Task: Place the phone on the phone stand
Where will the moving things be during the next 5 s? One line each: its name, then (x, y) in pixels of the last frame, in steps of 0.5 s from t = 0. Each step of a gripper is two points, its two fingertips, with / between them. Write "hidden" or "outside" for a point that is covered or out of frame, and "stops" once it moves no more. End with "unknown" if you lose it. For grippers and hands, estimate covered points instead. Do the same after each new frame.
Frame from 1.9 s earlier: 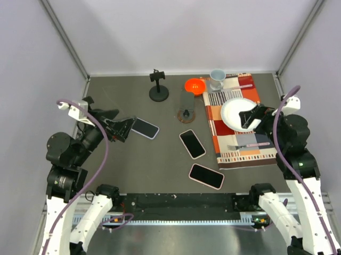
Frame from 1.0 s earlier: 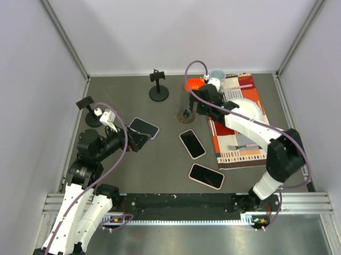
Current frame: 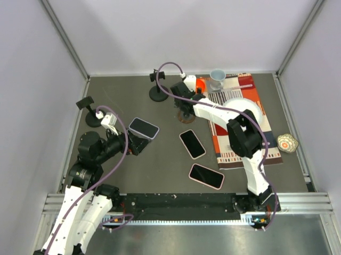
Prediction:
phone with cream case: (192, 144) (192, 144) (192, 144) (192, 144) (192, 144) (192, 144) (192, 144) (192, 144) (193, 136) (192, 114) (189, 98)
robot's right gripper: (180, 102)/(194, 103) (179, 103)/(191, 101) (188, 119)/(205, 114) (189, 139)/(205, 131) (184, 146)/(198, 138) (184, 147)/(198, 139) (184, 147)/(197, 140) (186, 145)/(196, 140) (189, 140)/(200, 135) (191, 115)/(204, 113) (182, 92)/(195, 91)

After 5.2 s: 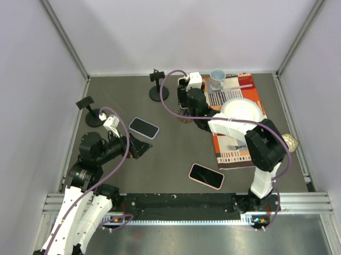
robot's left gripper: (141, 141)/(152, 144) (141, 141)/(152, 143) (141, 141)/(152, 143) (141, 141)/(152, 143) (141, 141)/(152, 143) (141, 141)/(152, 143) (145, 140)/(156, 140) (148, 92)/(157, 93) (148, 81)/(156, 81) (149, 79)/(152, 79) (149, 80)/(149, 80)
robot's right gripper: (181, 92)/(193, 90) (180, 93)/(192, 91) (181, 93)/(194, 92) (180, 93)/(192, 93) (180, 94)/(192, 93) (180, 97)/(198, 96) (192, 135)/(209, 130) (196, 139)/(213, 133) (199, 136)/(216, 130) stops

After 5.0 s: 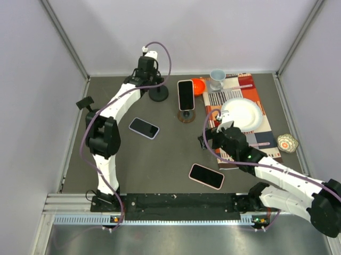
black phone stand with round base: (158, 88) (160, 105) (166, 123) (173, 135) (175, 137) stops
robot's left gripper: (149, 80)/(149, 80) (143, 86)/(143, 86) (152, 108)/(152, 108) (162, 126)/(162, 126) (161, 129)/(172, 127) (155, 128)/(172, 127) (128, 119)/(144, 110) (135, 124)/(148, 113) (137, 132)/(147, 120) (137, 134)/(146, 123) (139, 135)/(146, 124)
robot's right gripper: (199, 137)/(215, 131) (199, 137)/(215, 131) (198, 138)/(214, 133) (198, 138)/(214, 133) (197, 139)/(213, 134) (197, 139)/(213, 134) (191, 142)/(206, 136) (192, 141)/(206, 134) stops

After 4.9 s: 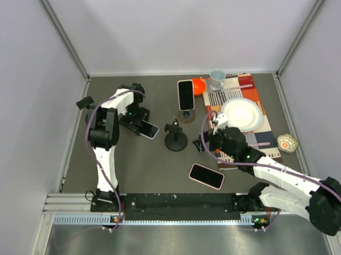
phone with lavender case: (144, 128) (143, 129) (138, 135) (136, 126) (142, 121) (156, 123) (163, 125) (178, 135) (186, 156) (184, 172) (179, 179)
robot's left gripper: (138, 135)/(146, 124) (139, 135)/(145, 124) (133, 140)/(140, 129) (122, 131)/(130, 118) (136, 126)/(144, 113) (152, 128)/(159, 115) (157, 131)/(164, 118) (159, 137)/(168, 129) (142, 122)/(154, 137) (168, 150)/(172, 164) (180, 164)/(184, 178)
robot's right gripper: (193, 141)/(208, 134) (193, 140)/(208, 133) (194, 140)/(208, 134) (188, 141)/(202, 133) (172, 146)/(186, 135) (167, 140)/(180, 129) (165, 135)/(167, 134) (182, 142)/(182, 141) (196, 160)/(196, 159) (194, 174)/(194, 172) (189, 180)/(189, 179)

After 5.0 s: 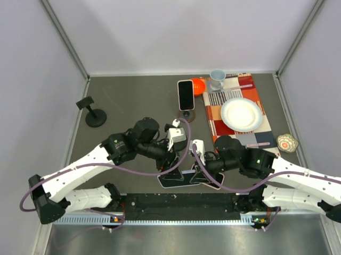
phone with lavender case: (178, 179) (179, 179) (178, 172) (172, 155) (177, 152) (180, 154) (186, 161) (186, 166) (186, 170) (186, 171) (179, 166)
robot's left gripper: (180, 164)/(183, 178) (185, 174)/(186, 179) (184, 168)/(184, 169) (172, 147)/(172, 148) (178, 145)/(178, 145) (179, 146)/(180, 147) (163, 136)/(171, 151) (183, 149)/(187, 165) (186, 156)/(189, 169) (187, 160)/(188, 165) (187, 163)/(187, 164)
robot's right gripper: (189, 180)/(190, 179) (190, 180)/(190, 179) (185, 177)/(189, 162) (186, 165)/(195, 151) (173, 169)/(175, 156) (171, 165)/(171, 164) (180, 170)/(180, 169) (184, 179)/(184, 178) (184, 181)/(184, 180) (184, 180)/(184, 179) (182, 179)/(182, 178)

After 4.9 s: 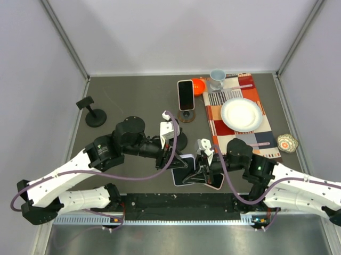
phone with lavender case: (184, 170) (158, 147) (137, 138) (133, 140) (153, 146) (166, 143) (161, 137) (161, 128) (166, 131) (172, 137) (179, 139)
black phone stand with round base: (175, 137) (175, 137) (175, 137) (175, 137) (173, 139) (171, 143) stops
robot's left gripper: (188, 163)/(188, 165) (170, 145)/(171, 146) (125, 127)/(126, 128) (129, 133)/(130, 134) (151, 142)/(152, 143) (172, 138)/(173, 139) (155, 129)/(156, 130) (166, 125)/(167, 127) (161, 124)/(162, 126) (168, 130)/(169, 131) (184, 133)/(184, 134)
robot's right gripper: (182, 179)/(182, 178) (183, 169)/(188, 152) (183, 136)/(193, 133) (176, 132)/(182, 131) (179, 129)/(179, 129) (177, 134)/(178, 132) (179, 141)/(184, 135) (180, 138)/(183, 134) (178, 134)/(179, 133) (179, 131)/(179, 131) (178, 130)/(178, 130)

